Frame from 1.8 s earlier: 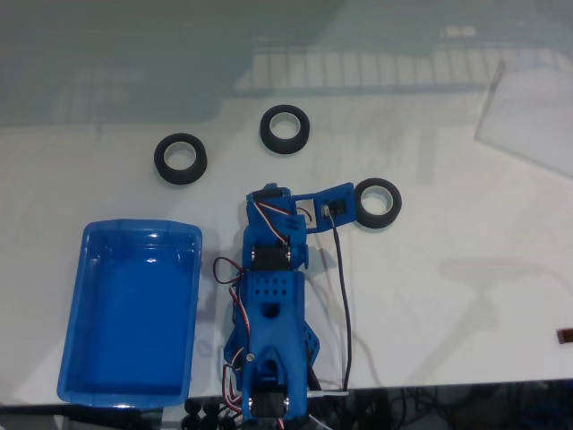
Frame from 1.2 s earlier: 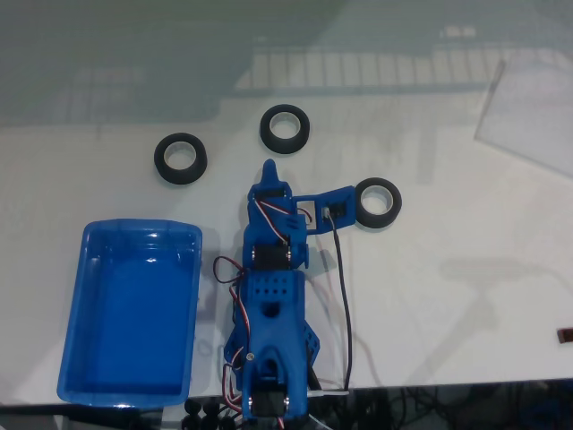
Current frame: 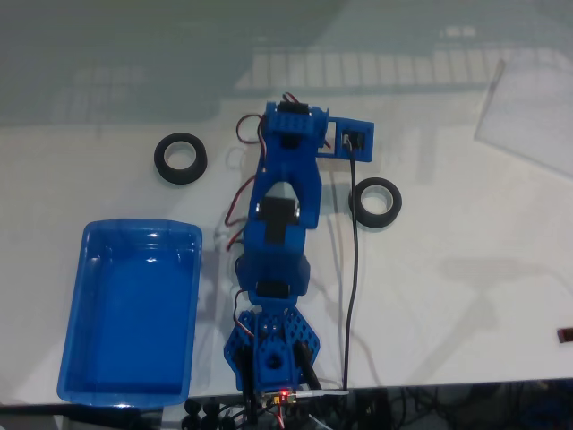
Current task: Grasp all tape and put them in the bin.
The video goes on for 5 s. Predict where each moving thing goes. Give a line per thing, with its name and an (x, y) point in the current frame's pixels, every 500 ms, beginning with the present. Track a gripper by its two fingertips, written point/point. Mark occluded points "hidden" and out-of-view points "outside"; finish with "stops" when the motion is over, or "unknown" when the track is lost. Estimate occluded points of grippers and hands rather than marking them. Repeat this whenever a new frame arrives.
black tape roll: hidden hidden hidden (177, 167) (135, 245) (114, 310) (130, 326) (137, 325) stops
gripper: (300, 147)/(277, 143) (299, 148)/(286, 146) (294, 129)/(289, 129) (205, 168)/(200, 171) (136, 252)/(134, 258) (129, 292)/(128, 304) (130, 253)/(111, 290) (193, 178)/(160, 197) (211, 165)/(183, 179) (205, 172)/(179, 187) (201, 174)/(180, 186)

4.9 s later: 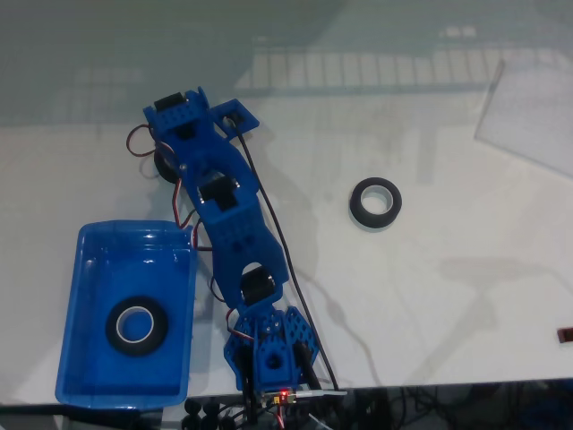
black tape roll: (181, 159) (179, 159) (160, 206) (141, 254) (122, 302) (121, 308) (121, 315) stops
gripper: (201, 174)/(178, 187) (197, 169)/(192, 171) (182, 153)/(177, 156) (149, 226)/(148, 232) (142, 286)/(143, 292) (138, 279)/(139, 323) (171, 178)/(139, 206) (301, 158)/(260, 138) (329, 212)/(304, 184) (347, 235)/(328, 203) (355, 227)/(337, 199)

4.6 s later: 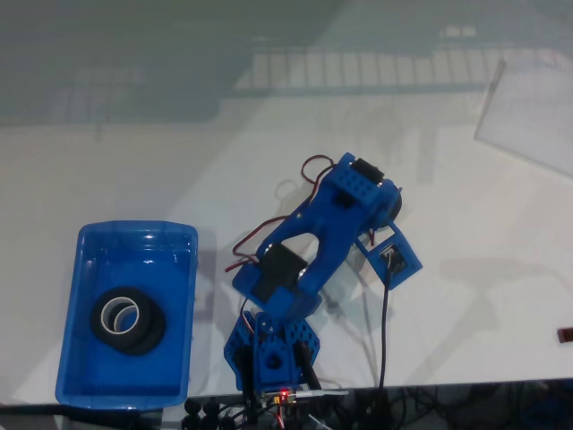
black tape roll: (375, 202) (375, 202) (362, 185) (339, 155) (283, 174) (204, 225) (125, 276) (123, 276) (122, 259) stops
gripper: (352, 235)/(333, 202) (353, 227)/(337, 202) (354, 224)/(352, 221) (353, 184)/(350, 180) (257, 150)/(252, 149) (158, 220)/(155, 225) (147, 264)/(147, 269) (145, 264)/(145, 269) (133, 247)/(127, 278) (181, 151)/(152, 169) (265, 159)/(238, 159)

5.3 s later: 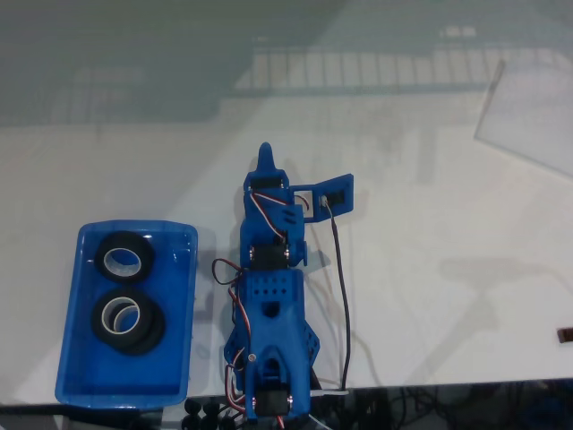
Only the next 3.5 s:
gripper: (275, 165)/(252, 164) (278, 177)/(270, 177) (278, 179)/(278, 179) stops

